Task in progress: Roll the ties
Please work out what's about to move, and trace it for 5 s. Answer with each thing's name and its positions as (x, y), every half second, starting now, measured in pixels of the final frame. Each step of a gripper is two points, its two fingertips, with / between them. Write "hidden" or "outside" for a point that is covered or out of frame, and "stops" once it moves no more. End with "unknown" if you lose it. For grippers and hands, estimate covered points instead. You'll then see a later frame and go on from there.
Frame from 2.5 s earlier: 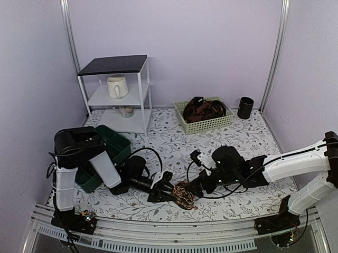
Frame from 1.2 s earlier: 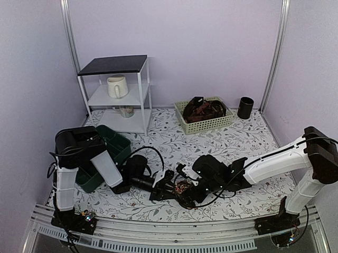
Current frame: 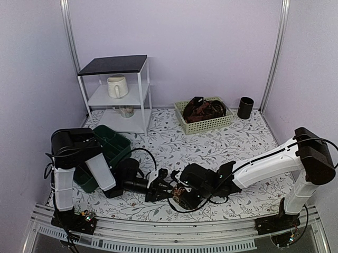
brown patterned rolled tie: (182, 197) (184, 195) (184, 192) (181, 189) (181, 189) (180, 185) (175, 174) (163, 153) (153, 155) (147, 158) (151, 164)
green divided tray: (96, 158) (97, 158) (97, 158) (97, 158) (97, 158) (97, 158) (108, 159) (131, 161) (139, 162) (145, 162) (145, 162)
red rolled tie: hidden (69, 166) hidden hidden hidden hidden hidden hidden hidden (115, 163) (115, 163)
robot's left gripper: (172, 189)/(173, 196) (164, 171)/(168, 178) (112, 145)/(123, 142) (84, 160)/(91, 155) (79, 166)/(85, 161) (79, 172)/(84, 168) (86, 171)/(87, 171) (111, 174)/(112, 173) (128, 174)/(136, 169) (95, 154)/(102, 148) (93, 156)/(99, 150)
robot's right gripper: (180, 202)/(188, 195) (188, 200)/(193, 194) (185, 195)/(191, 190) (182, 193)/(188, 188) (182, 193)/(188, 188) (182, 191)/(188, 186) (180, 181)/(186, 176) (165, 157)/(172, 153) (154, 160)/(161, 158) (144, 160)/(151, 158) (149, 166)/(156, 164)

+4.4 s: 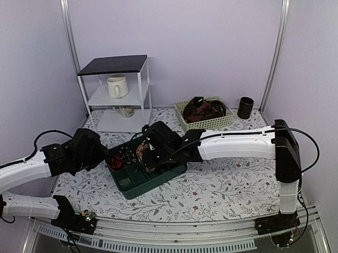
brown patterned rolled tie: (146, 157) (150, 162) (152, 166) hidden hidden hidden hidden (154, 172) stops
red rolled tie: (115, 163) (115, 163) (115, 163) (115, 163) (116, 164) (115, 165) (115, 166) (115, 167) (117, 166) (119, 166) (118, 170)
robot's left gripper: (100, 155)/(107, 149) (91, 155)/(97, 149) (99, 157)/(104, 151) (101, 159)/(106, 154) (102, 159)/(107, 154) (103, 160)/(108, 156) (103, 160)/(108, 156) (103, 160)/(108, 155) (104, 159)/(108, 156) (108, 155)/(108, 154) (103, 152)/(106, 149)
robot's right gripper: (144, 159)/(151, 156) (148, 166)/(155, 164) (149, 167)/(155, 164) (147, 173)/(153, 170) (150, 177)/(157, 174) (148, 181)/(155, 178) (149, 181)/(155, 178) (148, 180)/(157, 176) stops

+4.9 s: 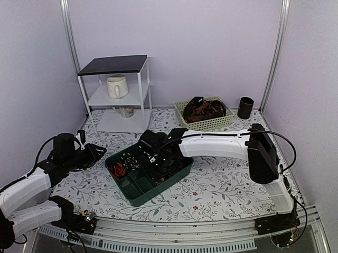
robot's left gripper: (103, 153)/(106, 150) (117, 155)/(117, 154) (132, 162)/(132, 161) (141, 162)/(141, 162) (147, 163)/(147, 162) (150, 165)/(150, 164) (149, 166)/(149, 166) (149, 166)/(149, 166) (148, 166)/(148, 166) (145, 159)/(145, 159) (124, 138)/(132, 134)
robot's right gripper: (150, 180)/(159, 176) (150, 180)/(159, 176) (150, 179)/(159, 175) (149, 179)/(158, 175) (149, 179)/(158, 175) (149, 179)/(159, 175) (149, 177)/(161, 172) (151, 176)/(163, 171) (160, 175)/(163, 174) (159, 174)/(168, 170) (188, 168)/(197, 167)

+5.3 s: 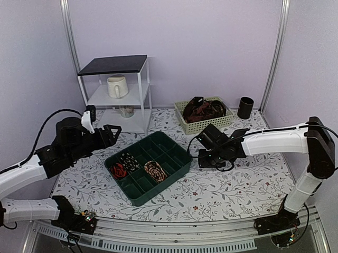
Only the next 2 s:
brown patterned rolled tie: (155, 171) (143, 170) (121, 168) stops
green divided tray: (148, 167) (135, 167) (113, 167) stops
red rolled tie: (118, 171) (107, 172) (86, 174) stops
black-and-white rolled tie: (129, 162) (117, 163) (95, 164) stops
robot's left gripper: (108, 132)/(121, 129) (102, 136)/(115, 134) (106, 138)/(121, 137) (106, 126)/(117, 127) (115, 130)/(126, 129)
robot's right gripper: (199, 163)/(208, 163) (172, 154)/(180, 154) (162, 161)/(173, 161) (197, 138)/(219, 144) (234, 133)/(252, 143)

